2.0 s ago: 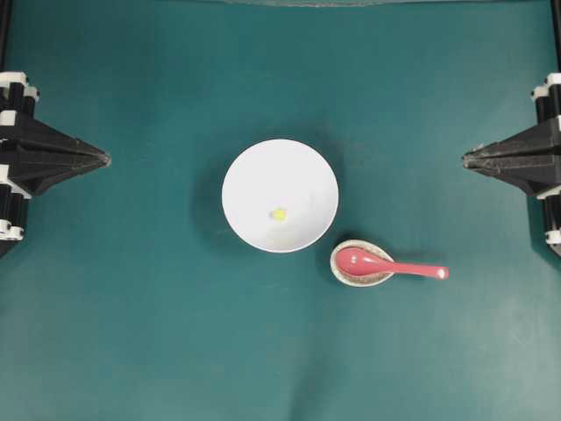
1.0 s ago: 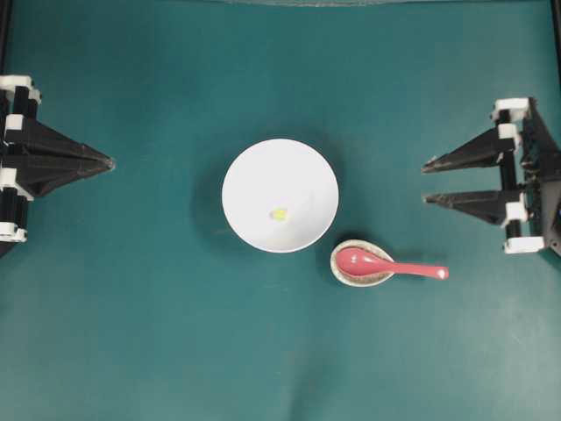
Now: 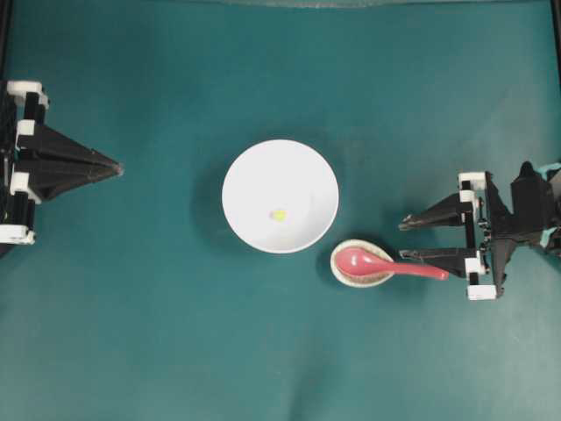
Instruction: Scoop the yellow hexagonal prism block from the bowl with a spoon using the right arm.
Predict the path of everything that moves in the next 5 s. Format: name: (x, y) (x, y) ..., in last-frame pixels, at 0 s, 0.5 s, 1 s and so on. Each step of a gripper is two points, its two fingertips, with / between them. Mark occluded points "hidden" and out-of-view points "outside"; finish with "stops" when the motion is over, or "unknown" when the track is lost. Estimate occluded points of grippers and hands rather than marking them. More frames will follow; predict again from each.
red spoon: (390, 265) (390, 265) (390, 265) (390, 265) (390, 265) (391, 267) (393, 270) (373, 233) (344, 197) (327, 188) (322, 191)
robot's right gripper: (411, 264)/(408, 214) (404, 290)/(402, 241) (406, 289)/(407, 242) (408, 288)/(408, 242) (406, 290)/(406, 243) (405, 283)/(404, 252) (410, 289)/(408, 257) (394, 251)/(393, 217) (362, 209)/(363, 177) (335, 196)/(335, 167) (337, 202)/(337, 174)

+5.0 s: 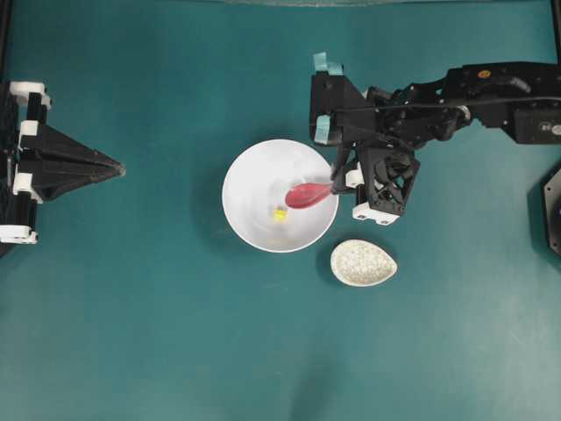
red spoon: (322, 191) (322, 199) (322, 206) (322, 214) (319, 215) (311, 214) (299, 211) (287, 204) (276, 191) (283, 190) (301, 192)
yellow hexagonal block: (279, 214) (279, 214) (279, 214) (279, 214) (279, 214) (277, 208) (274, 199) (273, 193) (273, 193) hidden hidden
robot's right gripper: (338, 202)/(338, 174) (336, 211)/(335, 183) (342, 217)/(341, 189) (340, 220)/(339, 193) (338, 223)/(337, 195) (330, 224)/(330, 197) (319, 224)/(318, 197) (301, 216)/(301, 189) (283, 200)/(283, 171) (300, 198)/(298, 167) (317, 202)/(315, 172)

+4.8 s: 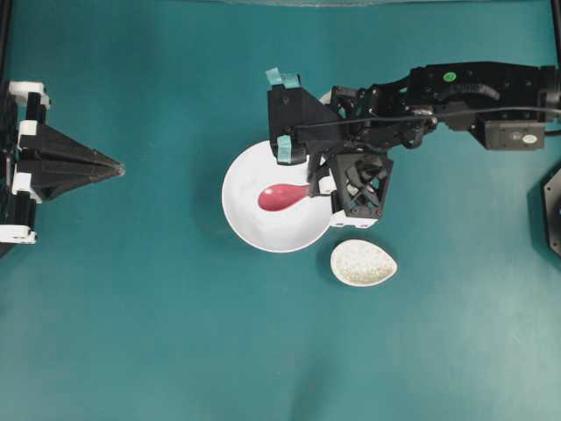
red spoon: (295, 194) (311, 190) (321, 193) (316, 195) (307, 195) (294, 191) (286, 188) (278, 185) (271, 182) (269, 173) (261, 154)
yellow hexagonal block: hidden (273, 193) (273, 193) (273, 193) (271, 193) (260, 189) (252, 186) (245, 183) (237, 181) (233, 172) (227, 153)
robot's right gripper: (313, 202)/(311, 172) (329, 200)/(331, 171) (336, 206)/(338, 178) (333, 208)/(335, 180) (320, 207)/(322, 179) (305, 201)/(307, 172) (292, 196)/(294, 167) (282, 194)/(285, 165) (279, 190)/(282, 161) (279, 182)/(281, 152) (277, 167)/(281, 135)

